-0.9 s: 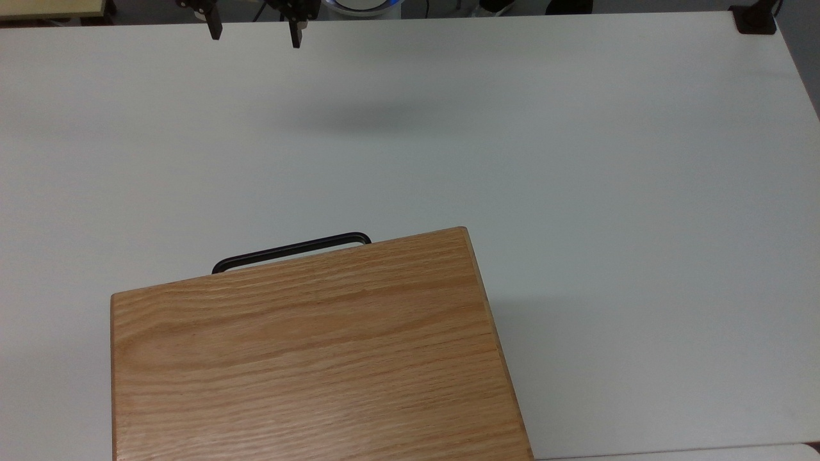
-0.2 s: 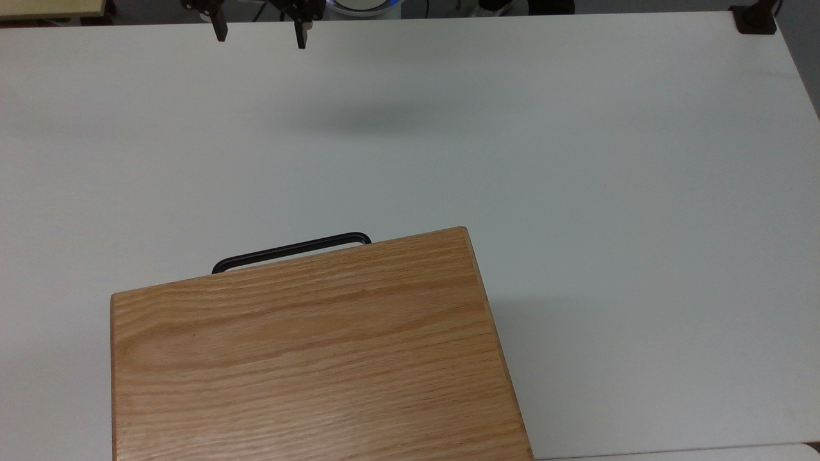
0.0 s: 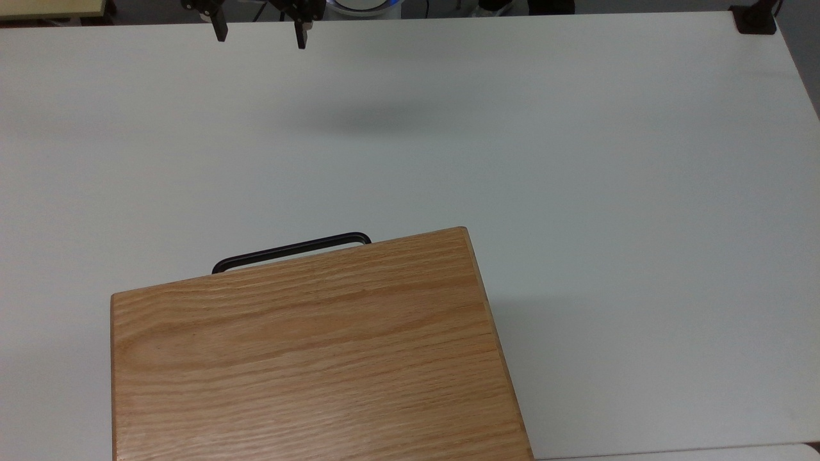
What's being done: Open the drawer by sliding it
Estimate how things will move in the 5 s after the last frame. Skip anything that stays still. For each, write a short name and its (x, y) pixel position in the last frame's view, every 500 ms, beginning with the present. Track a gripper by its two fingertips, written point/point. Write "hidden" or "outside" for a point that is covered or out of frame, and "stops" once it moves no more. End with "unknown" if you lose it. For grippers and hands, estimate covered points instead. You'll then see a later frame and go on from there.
wooden drawer with black handle: (311, 348) (311, 348) (311, 348) (311, 348) (311, 348) (311, 348) (311, 348) (311, 346) (310, 343) (309, 332) (304, 302)
gripper: (229, 35)/(301, 42) (229, 35)/(301, 42) (233, 37)/(303, 47) (254, 73)/(305, 105) (279, 160)/(292, 184) (278, 224)/(284, 245) (273, 254)/(276, 271) (268, 249)/(271, 263) (270, 247)/(273, 255) (270, 244)/(273, 251) (267, 206)/(270, 214)

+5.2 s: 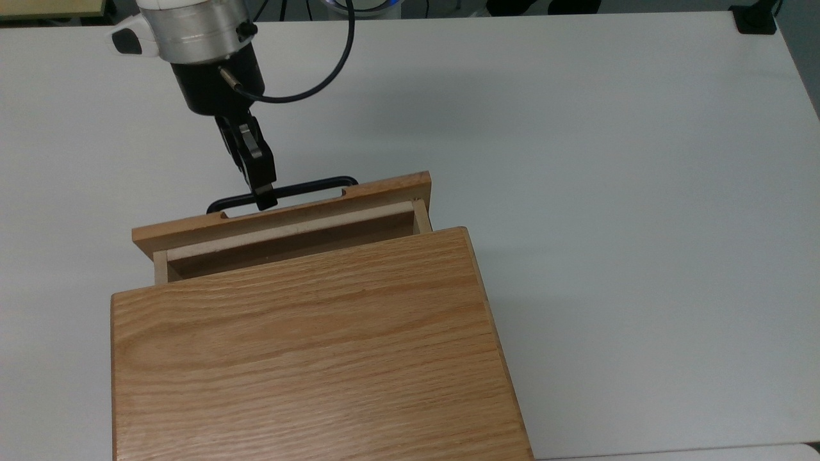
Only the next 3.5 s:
wooden drawer with black handle: (302, 289) (297, 258) (293, 237) (290, 219) stops
gripper: (264, 195)/(268, 202) (260, 166)/(265, 173) (254, 143)/(260, 150) (251, 127)/(260, 135) (227, 87)/(269, 115) (199, 41)/(245, 67) (209, 22)/(274, 44) (211, 24)/(284, 36)

